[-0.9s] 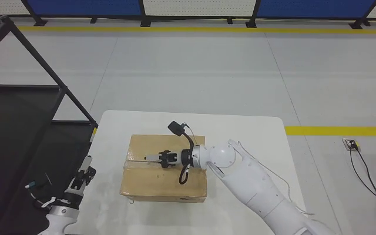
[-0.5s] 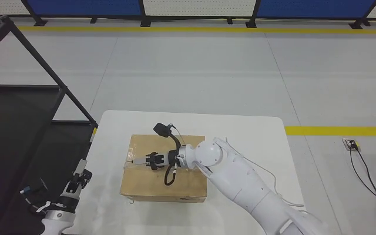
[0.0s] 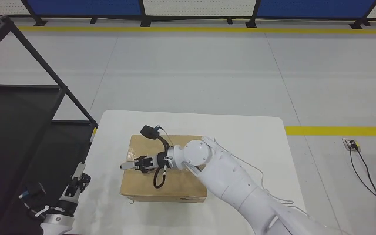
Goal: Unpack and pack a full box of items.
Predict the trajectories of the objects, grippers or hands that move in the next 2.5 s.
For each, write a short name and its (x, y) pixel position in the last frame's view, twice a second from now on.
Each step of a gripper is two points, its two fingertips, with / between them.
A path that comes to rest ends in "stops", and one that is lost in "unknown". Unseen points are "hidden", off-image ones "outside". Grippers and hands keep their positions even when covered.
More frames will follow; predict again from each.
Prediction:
robot's left gripper: (83, 175)/(82, 163) (88, 173)/(90, 162) (92, 168)/(96, 157) (94, 166)/(98, 156) (95, 165)/(100, 155) (98, 164)/(104, 154)
robot's right gripper: (121, 167)/(143, 165) (129, 168)/(149, 165) (146, 163)/(162, 162) (165, 158)/(181, 159) (185, 153)/(198, 157) (200, 150)/(210, 156)

